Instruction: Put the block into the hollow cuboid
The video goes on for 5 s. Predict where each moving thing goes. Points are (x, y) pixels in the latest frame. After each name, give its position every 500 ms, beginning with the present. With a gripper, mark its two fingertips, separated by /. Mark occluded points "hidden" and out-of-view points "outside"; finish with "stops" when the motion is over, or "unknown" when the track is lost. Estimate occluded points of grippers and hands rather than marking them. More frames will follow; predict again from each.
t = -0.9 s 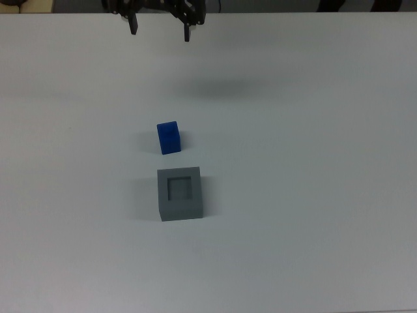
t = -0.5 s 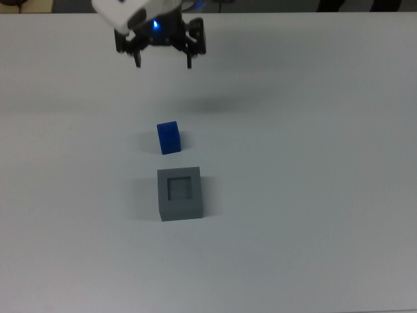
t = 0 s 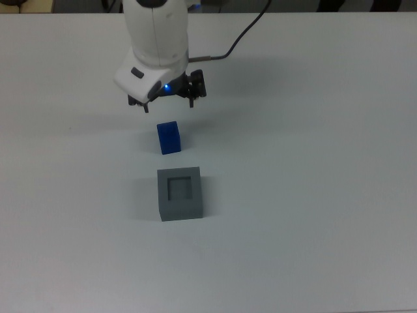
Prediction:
blue block: (169, 138) (169, 138) (168, 138) (166, 135) (160, 140) (165, 167) (177, 174) (179, 175) (178, 176) (177, 177) (179, 181)
black two-finger gripper: (147, 112)/(192, 107) (144, 130)/(186, 125) (151, 134)/(181, 131) (153, 132)/(179, 130) (146, 136)/(175, 134) (150, 163)/(178, 162) (162, 170)/(190, 169) (165, 171)/(192, 170) (163, 172)/(191, 170) (162, 173)/(190, 171) (159, 173)/(192, 171)

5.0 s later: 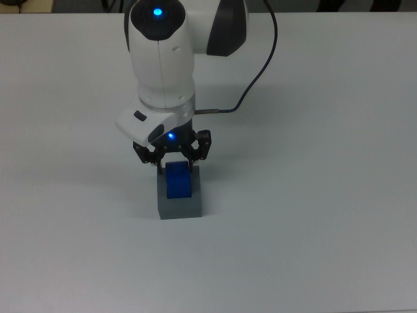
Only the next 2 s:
black two-finger gripper: (160, 173)/(192, 172) (147, 161)/(197, 159) (140, 102)/(193, 101) (134, 64)/(189, 62) (132, 61)/(188, 59)

